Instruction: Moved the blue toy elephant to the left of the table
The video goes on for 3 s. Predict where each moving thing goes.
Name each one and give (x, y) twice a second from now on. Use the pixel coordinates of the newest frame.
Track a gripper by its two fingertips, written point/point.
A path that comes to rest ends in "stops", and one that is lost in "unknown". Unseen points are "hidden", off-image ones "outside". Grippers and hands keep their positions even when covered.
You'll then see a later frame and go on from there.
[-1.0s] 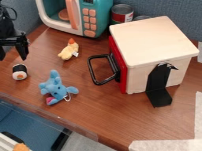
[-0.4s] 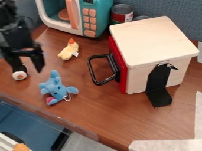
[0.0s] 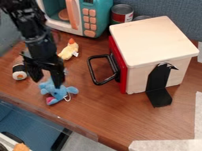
blue plush elephant: (56, 88) (56, 89) (50, 76) (33, 44) (25, 37) (26, 47) (27, 50)
black robot gripper: (37, 82)/(58, 88) (41, 92)/(57, 98) (37, 80)/(45, 82) (20, 47)/(27, 48) (15, 39)/(21, 38) (14, 45)/(23, 43) (5, 43)/(21, 39)

